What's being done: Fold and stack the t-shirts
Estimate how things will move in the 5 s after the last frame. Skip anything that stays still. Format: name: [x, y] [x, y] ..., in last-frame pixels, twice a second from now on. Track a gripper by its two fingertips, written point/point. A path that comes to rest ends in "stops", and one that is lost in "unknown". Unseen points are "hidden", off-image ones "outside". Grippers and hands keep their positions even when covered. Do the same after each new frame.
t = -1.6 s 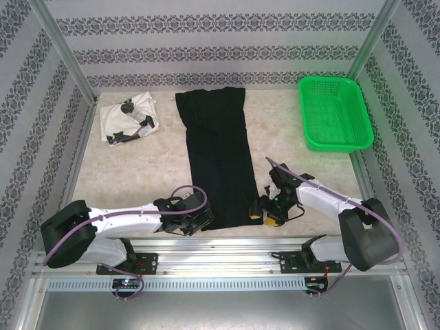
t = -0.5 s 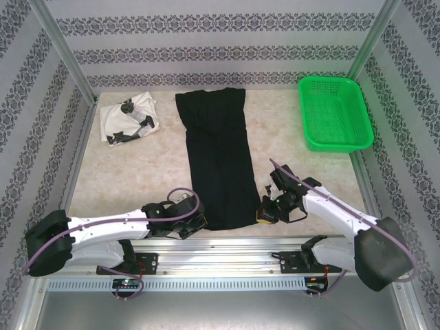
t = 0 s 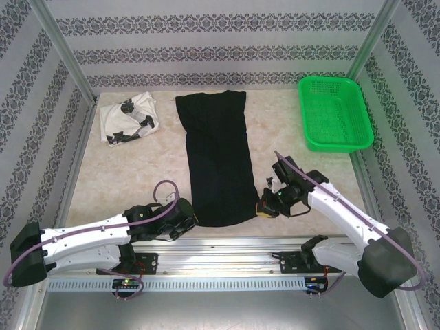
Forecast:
black t-shirt: [218, 157] [216, 144] [215, 136] stops
robot's left gripper: [194, 221]/[194, 221] [190, 180]/[190, 180] [189, 152]/[189, 152] [187, 139]/[187, 139] [192, 140]/[192, 140] [190, 137]/[192, 136] [183, 121]/[192, 111] [180, 157]/[194, 148] [191, 183]/[203, 173] [191, 182]/[201, 173] [193, 178]/[199, 173]
robot's right gripper: [258, 214]/[258, 214] [244, 179]/[244, 179] [240, 146]/[240, 146] [242, 134]/[242, 134] [239, 133]/[239, 133] [239, 132]/[241, 134] [243, 113]/[247, 118] [251, 141]/[260, 148] [248, 164]/[257, 171] [245, 166]/[254, 172] [246, 167]/[251, 171]

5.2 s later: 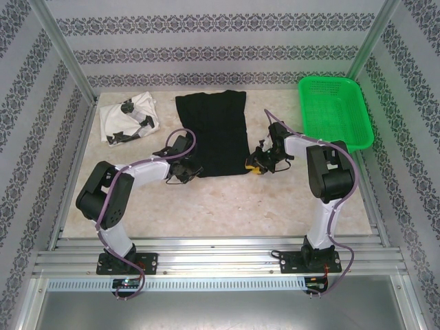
black t-shirt: [215, 133] [215, 138] [217, 157] [217, 156] [217, 152] [217, 151] [219, 149] [219, 146] [220, 143] [220, 141] [221, 140]
robot's left gripper: [197, 172]/[199, 171] [194, 177]/[195, 176] [192, 198]/[192, 198] [188, 197]/[188, 197] [186, 173]/[186, 173] [190, 158]/[190, 158] [190, 146]/[190, 146] [187, 136]/[187, 136] [190, 130]/[190, 130] [192, 128]/[192, 127] [191, 119]/[197, 112]
robot's right gripper: [246, 167]/[250, 170] [249, 173]/[249, 173] [250, 193]/[251, 193] [251, 185]/[251, 185] [246, 162]/[246, 162] [246, 146]/[246, 146] [245, 131]/[245, 131] [243, 126]/[244, 126] [244, 120]/[245, 120] [245, 120]/[245, 120] [245, 110]/[250, 117]

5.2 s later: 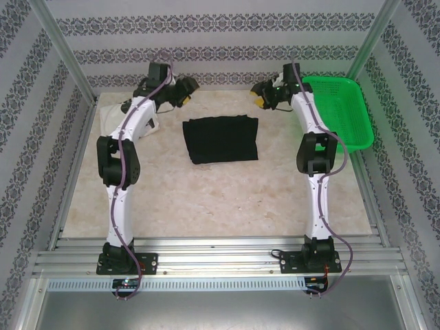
black t-shirt: [221, 140] [221, 140] [221, 140] [221, 136] [221, 135] [222, 135] [225, 135] [224, 132] [208, 124] [178, 115] [159, 112]
robot's left gripper: [189, 97]/[197, 88] [186, 113]/[194, 107] [204, 126]/[208, 122] [198, 116]/[207, 108] [180, 121]/[194, 112] [186, 145]/[200, 138] [188, 144]/[202, 139] [202, 136]/[203, 136] [193, 118]/[194, 118] [158, 100]/[158, 100] [143, 90]/[143, 90]
robot's right gripper: [251, 94]/[255, 101] [242, 103]/[244, 106] [234, 119]/[235, 121] [235, 110]/[238, 115] [246, 107]/[256, 118] [248, 123]/[258, 134] [252, 124]/[262, 136] [254, 124]/[264, 136] [257, 133]/[267, 145] [254, 132]/[265, 147] [247, 128]/[258, 141]

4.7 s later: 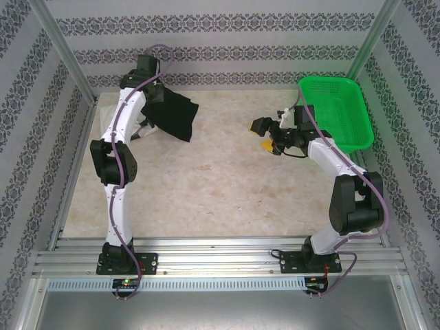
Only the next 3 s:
black t-shirt: [169, 114] [152, 111] [140, 112] [131, 118] [127, 124] stops
robot's left gripper: [150, 96]/[150, 96] [135, 92]/[135, 92] [115, 96]/[116, 96] [102, 118]/[103, 118] [90, 131]/[98, 126] [74, 118]/[93, 103] [115, 162]/[138, 154]
robot's right gripper: [249, 130]/[260, 144] [246, 128]/[257, 141] [243, 128]/[255, 141] [240, 130]/[252, 142] [235, 132]/[249, 144] [248, 132]/[264, 143] [297, 172]/[321, 179]

